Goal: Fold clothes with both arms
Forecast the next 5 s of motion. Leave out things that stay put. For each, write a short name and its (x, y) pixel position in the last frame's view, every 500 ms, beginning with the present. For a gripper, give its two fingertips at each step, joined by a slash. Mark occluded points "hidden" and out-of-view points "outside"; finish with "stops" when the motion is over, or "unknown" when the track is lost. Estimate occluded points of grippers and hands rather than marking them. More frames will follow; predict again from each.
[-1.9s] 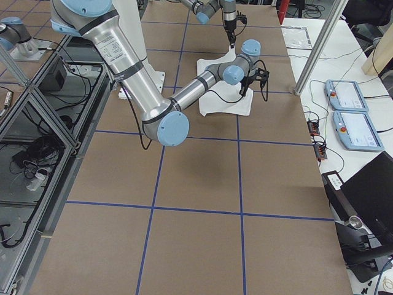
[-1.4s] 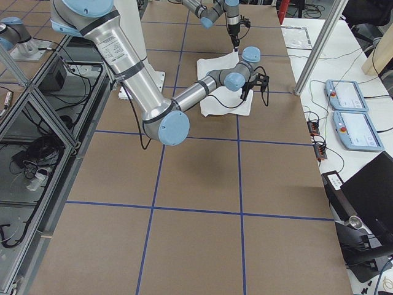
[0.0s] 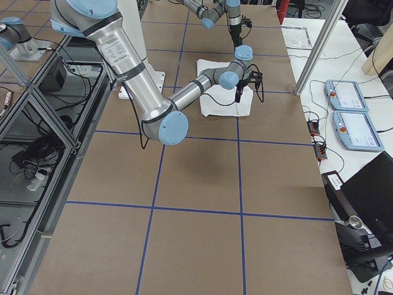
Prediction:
white shirt: (225, 88) (225, 88) (225, 88) (225, 88) (225, 88) (225, 88) (224, 89) (222, 92) (210, 108) (199, 111) (187, 114)
robot's right gripper: (241, 90)/(237, 102) (224, 94)/(221, 106) (215, 99)/(212, 111) (209, 103)/(207, 115) (205, 104)/(203, 116) (205, 106)/(202, 116) (204, 111)/(204, 112) (201, 116)/(201, 117) (182, 125)/(182, 125) (154, 124)/(154, 124) (135, 119)/(134, 121)

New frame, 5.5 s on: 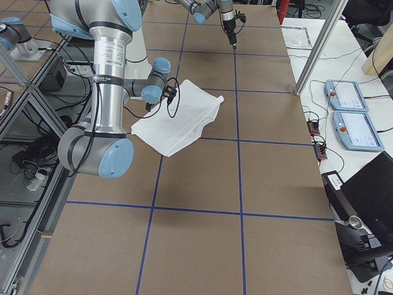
white shirt: (176, 117) (176, 117) (176, 117) (176, 117) (176, 117) (176, 117) (176, 116) (177, 116) (189, 108) (202, 100) (211, 96)
robot's left gripper: (232, 45)/(235, 50) (209, 61)/(213, 65) (187, 72)/(191, 77) (184, 77)/(188, 82) (184, 79)/(187, 83) (184, 82)/(186, 85) (185, 83)/(186, 85) (187, 83)/(187, 83) (204, 76)/(204, 76) (226, 65)/(226, 65) (246, 66)/(246, 67)
robot's right gripper: (153, 103)/(148, 111) (194, 82)/(187, 96) (214, 80)/(209, 95) (219, 79)/(213, 94) (220, 80)/(213, 95) (220, 80)/(214, 95) (221, 80)/(215, 95) (221, 80)/(215, 95) (223, 82)/(217, 98) stops

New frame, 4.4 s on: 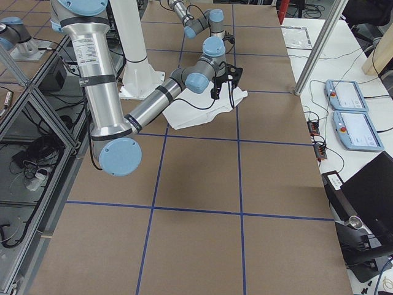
white shirt: (200, 100) (209, 97) (219, 94) (225, 92) stops
robot's left gripper: (221, 67)/(222, 67) (242, 65)/(242, 65) (257, 72)/(257, 72) (259, 72)/(260, 73) (260, 61)/(262, 66) (247, 47)/(247, 50) (229, 31)/(228, 33) (224, 27)/(221, 28) stops
robot's right gripper: (224, 83)/(218, 98) (225, 83)/(218, 98) (225, 85)/(219, 100) (226, 88)/(219, 103) (226, 91)/(222, 105) (234, 92)/(232, 103) (243, 93)/(242, 102) (244, 94)/(245, 103) (243, 99)/(244, 108) (243, 102)/(245, 110) (245, 103)/(248, 111)

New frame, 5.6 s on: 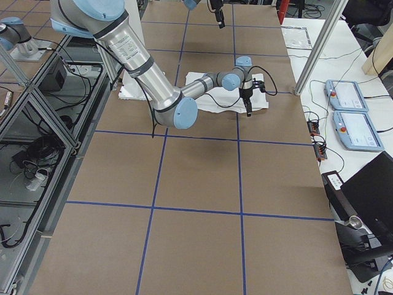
robot's right gripper: (245, 108)/(248, 116) (245, 116)/(249, 125) (249, 107)/(252, 117) (257, 98)/(261, 107) (262, 98)/(266, 106) (262, 102)/(265, 109) (262, 107)/(267, 114) (264, 115)/(270, 122) (265, 106)/(270, 114) (257, 98)/(262, 106) (249, 101)/(253, 109)

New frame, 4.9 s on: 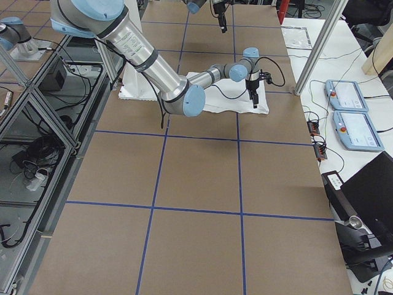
robot's right gripper: (250, 101)/(253, 109) (247, 102)/(251, 110) (246, 104)/(250, 112) (247, 103)/(251, 111) (249, 102)/(252, 109) (248, 102)/(252, 110) (248, 104)/(252, 111) (247, 106)/(251, 114) (246, 108)/(250, 115) (244, 113)/(249, 120) (246, 105)/(250, 113)

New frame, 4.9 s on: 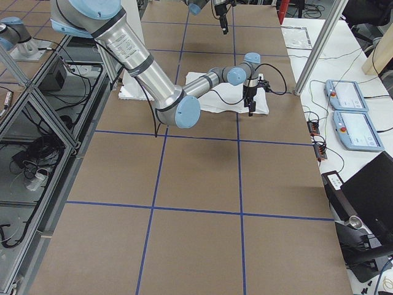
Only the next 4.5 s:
robot's left gripper: (227, 33)/(225, 35) (227, 33)/(225, 35) (227, 33)/(225, 35) (227, 34)/(225, 35) (227, 34)/(225, 36) (227, 34)/(225, 36) (227, 34)/(225, 36) (223, 35)/(222, 36) (207, 47)/(208, 48) (191, 67)/(195, 70)
robot's right gripper: (245, 106)/(250, 115) (244, 100)/(248, 108) (237, 102)/(242, 110) (233, 104)/(238, 112) (229, 106)/(233, 114) (221, 108)/(225, 117) (219, 103)/(224, 112) (215, 94)/(219, 104) (206, 89)/(209, 100) (201, 88)/(203, 100)

